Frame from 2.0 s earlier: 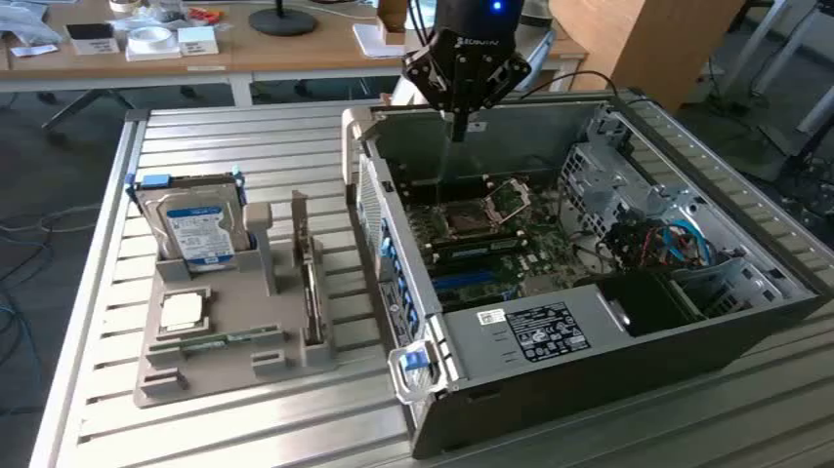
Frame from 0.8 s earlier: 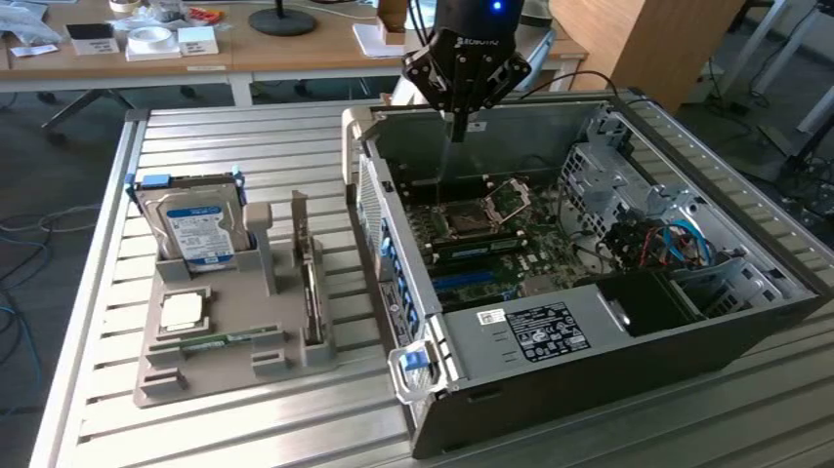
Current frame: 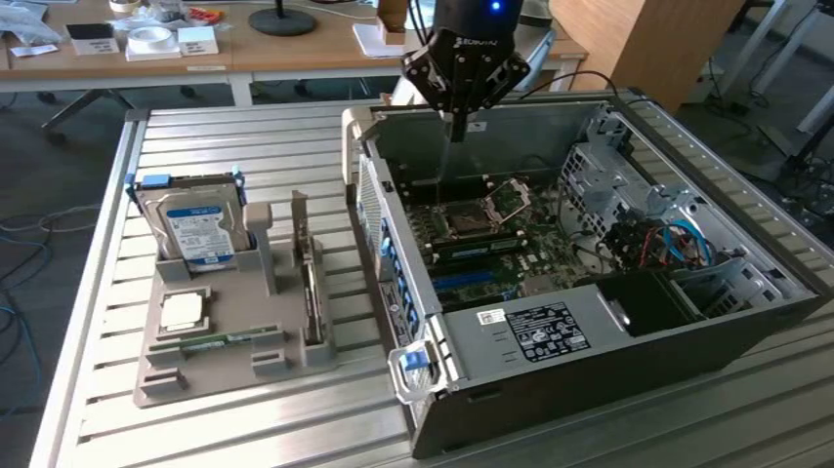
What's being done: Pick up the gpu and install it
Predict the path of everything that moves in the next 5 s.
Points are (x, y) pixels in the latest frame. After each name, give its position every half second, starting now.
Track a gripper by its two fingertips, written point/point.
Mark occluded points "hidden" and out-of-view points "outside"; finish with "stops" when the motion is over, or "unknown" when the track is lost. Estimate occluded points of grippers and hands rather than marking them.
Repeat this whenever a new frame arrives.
gripper: (453, 137)/(452, 137) (446, 138)/(446, 138) (436, 139)/(436, 139) (421, 140)/(421, 140) (407, 140)/(406, 140) (392, 141)/(391, 141) (376, 142)/(375, 142) (359, 142)/(358, 143) (343, 143)/(342, 143) (328, 144)/(328, 144) (314, 145)/(313, 145)

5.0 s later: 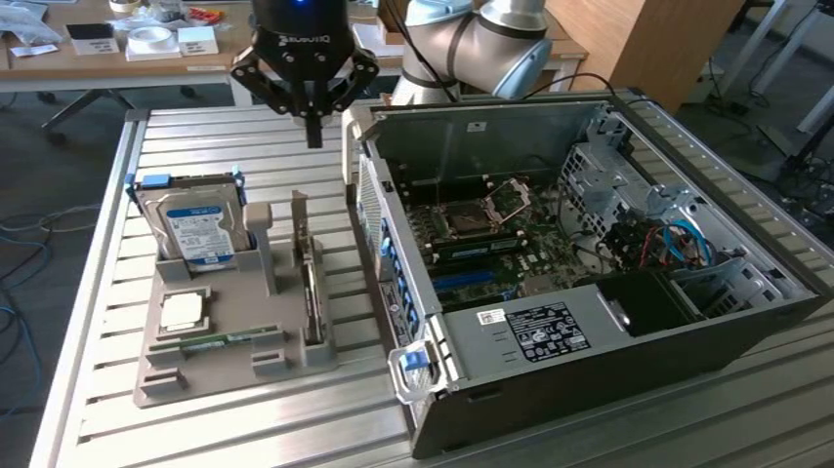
gripper: (314, 145)/(313, 145) (304, 145)/(304, 145) (303, 147)/(303, 147) (302, 153)/(302, 153) (301, 162)/(300, 162) (300, 171)/(299, 171) (298, 178)/(297, 178) (295, 180)/(294, 180) (294, 185)/(293, 185) (293, 189)/(292, 189) (293, 192)/(292, 192)

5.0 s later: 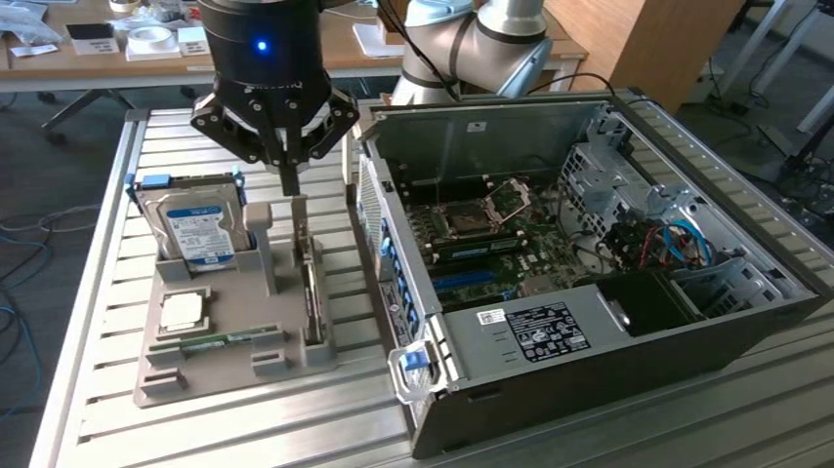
gripper: (293, 192)/(292, 192) (293, 192)/(292, 192) (293, 192)/(292, 192) (292, 193)/(292, 193) (292, 193)/(292, 193) (299, 192)/(285, 194) (309, 191)/(274, 194) stops

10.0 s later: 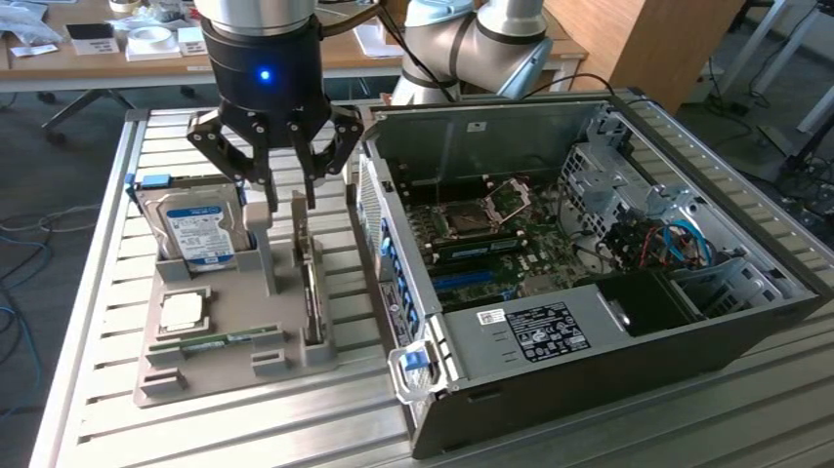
gripper: (311, 205)/(277, 208) (311, 209)/(278, 211) (311, 215)/(278, 218) (310, 221)/(278, 224) (311, 227)/(279, 231) (312, 232)/(280, 235) (313, 237)/(281, 240) (314, 241)/(283, 245) (316, 242)/(284, 246) stops

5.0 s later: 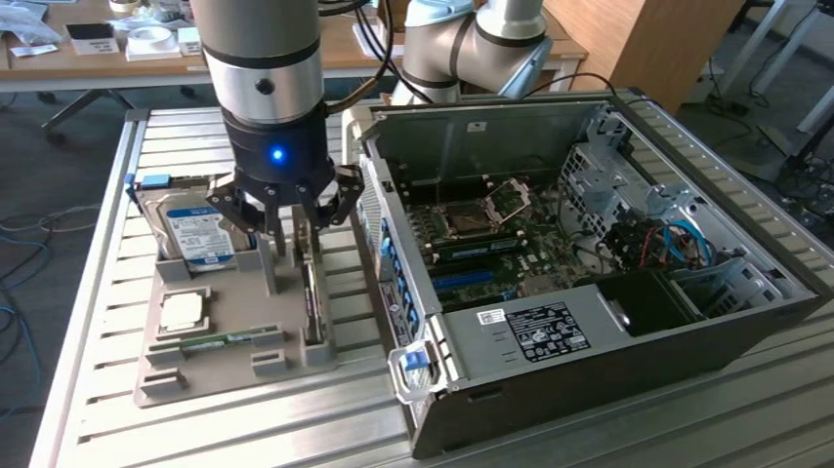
gripper: (316, 249)/(286, 252) (317, 252)/(286, 255) (317, 257)/(287, 260) (318, 258)/(288, 261) (319, 258)/(289, 261) (319, 261)/(289, 264) stops

